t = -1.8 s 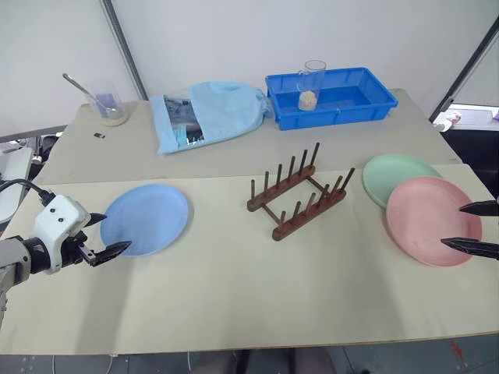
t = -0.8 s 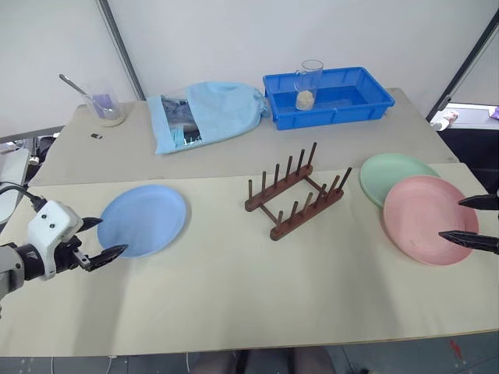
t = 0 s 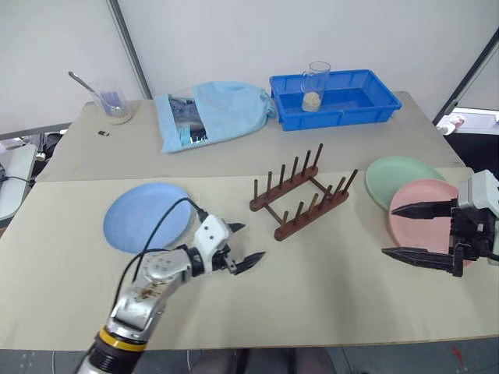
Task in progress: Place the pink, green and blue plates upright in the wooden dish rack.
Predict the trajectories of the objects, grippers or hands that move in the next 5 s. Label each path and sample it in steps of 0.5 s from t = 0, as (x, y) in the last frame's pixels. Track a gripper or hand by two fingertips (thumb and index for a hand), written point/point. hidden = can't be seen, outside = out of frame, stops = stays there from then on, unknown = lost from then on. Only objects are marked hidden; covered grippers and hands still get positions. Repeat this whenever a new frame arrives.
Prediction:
wooden dish rack: (302, 199) (304, 199) (303, 207) (318, 212) (329, 214) (326, 213) (325, 206) (324, 200) stops
left gripper: (246, 225)/(266, 252) (278, 221)/(295, 238) (274, 231)/(280, 244) (282, 231)/(285, 244) (278, 224)/(281, 245) (279, 238)/(280, 252) (288, 239)/(289, 242) (280, 235)/(281, 238) (268, 229)/(271, 249) (269, 213)/(274, 256) (279, 212)/(281, 256)
right gripper: (391, 212)/(380, 249) (388, 218)/(375, 255) (396, 229)/(383, 267) (402, 242)/(388, 281) (403, 247)/(387, 286) (381, 247)/(373, 264) (360, 235)/(358, 238) (355, 230)/(352, 235) (376, 226)/(361, 239) (399, 221)/(378, 240) (390, 235)/(383, 244)
human hand: outside outside outside outside outside outside outside outside (493, 149)/(481, 144) (489, 150)/(477, 148) (488, 153)/(475, 153)

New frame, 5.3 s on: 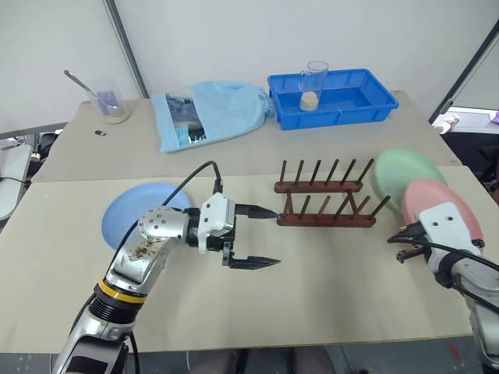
wooden dish rack: (324, 199) (324, 198) (326, 198) (323, 198) (320, 197) (319, 197) (320, 198) (311, 196) stops
pink plate: (443, 221) (435, 133) (399, 128) (394, 138) (390, 147) (385, 158) (379, 173) (366, 169) (372, 171) stops
green plate: (412, 182) (405, 186) (409, 186) (406, 185) (404, 183) (402, 183) (406, 185) (394, 180) (399, 182) (415, 174) (444, 119)
blue plate: (146, 218) (144, 219) (143, 218) (142, 219) (141, 220) (140, 220) (143, 219) (136, 224) stops
left gripper: (280, 216)/(281, 261) (274, 199)/(278, 243) (273, 190)/(280, 232) (276, 189)/(282, 232) (279, 188)/(284, 231) (282, 188)/(287, 231) (285, 186)/(291, 231) (293, 199)/(296, 249) (294, 197)/(298, 245) (290, 192)/(296, 240) (272, 185)/(279, 228)
right gripper: (392, 237)/(387, 242) (418, 152)/(412, 155) (411, 122)/(408, 123) (408, 129)/(404, 130) (404, 135)/(401, 138) (407, 136)/(404, 139) (437, 112)/(430, 118) (421, 201)/(401, 231) (400, 196)/(386, 218) (407, 195)/(402, 200) (431, 142)/(427, 145)

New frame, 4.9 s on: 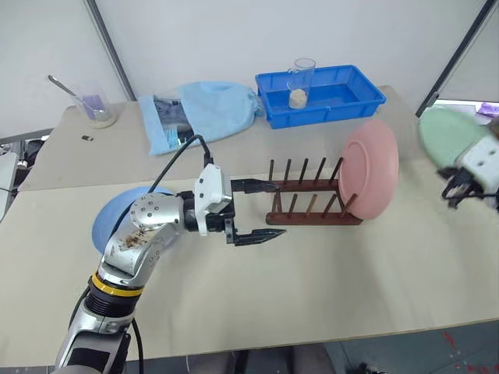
pink plate: (369, 169) (380, 173) (375, 171) (372, 170) (371, 169) (380, 171) (379, 171) (382, 173) (380, 172) (382, 172) (377, 171)
green plate: (458, 142) (388, 30) (358, 90) (336, 138) (338, 148) (332, 165) (334, 169) stops
blue plate: (137, 223) (144, 220) (141, 221) (139, 221) (138, 221) (140, 220) (141, 220) (145, 218) (144, 219) (160, 216) (187, 176)
left gripper: (281, 186)/(287, 231) (233, 178)/(248, 216) (241, 185)/(253, 225) (248, 190)/(258, 232) (255, 192)/(263, 235) (237, 192)/(249, 229) (144, 196)/(172, 206) (93, 215)/(125, 205) (113, 240)/(131, 222) (125, 235)/(130, 225) (144, 188)/(147, 182)
right gripper: (441, 169)/(437, 172) (391, 33)/(387, 35) (367, 90)/(362, 92) (347, 135)/(343, 138) (349, 142)/(345, 144) (342, 139)/(337, 146) (326, 136)/(319, 169) (308, 142)/(300, 187) (298, 148)/(295, 195) (292, 153)/(291, 199) (269, 152)/(269, 193)

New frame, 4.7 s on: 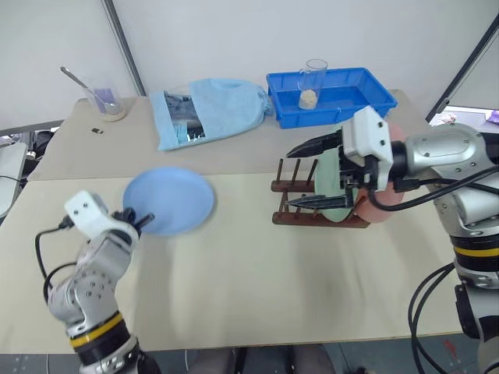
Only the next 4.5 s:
wooden dish rack: (320, 197) (314, 196) (308, 195) (302, 195) (299, 194) (298, 194) (301, 195) stops
pink plate: (382, 172) (373, 170) (364, 168) (357, 166) (352, 165) (352, 165) (356, 166) stops
green plate: (338, 171) (332, 170) (325, 169) (319, 168) (315, 168) (314, 168) (317, 168) stops
blue plate: (168, 201) (200, 160) (215, 134) (210, 129) (219, 106) (245, 94) (272, 124) (281, 137) (280, 151) (277, 169)
left gripper: (127, 216)/(130, 209) (156, 170)/(159, 164) (166, 138)/(177, 132) (141, 126)/(167, 131) (135, 135)/(161, 158) (177, 167)/(192, 199) (206, 176)/(215, 215) (216, 175)/(223, 215) stops
right gripper: (286, 155)/(285, 203) (258, 151)/(259, 186) (238, 153)/(240, 173) (235, 158)/(233, 165) (244, 144)/(237, 151) (260, 136)/(255, 139) (277, 146)/(273, 148) (282, 152)/(277, 154) (286, 150)/(272, 154) (294, 149)/(267, 155)

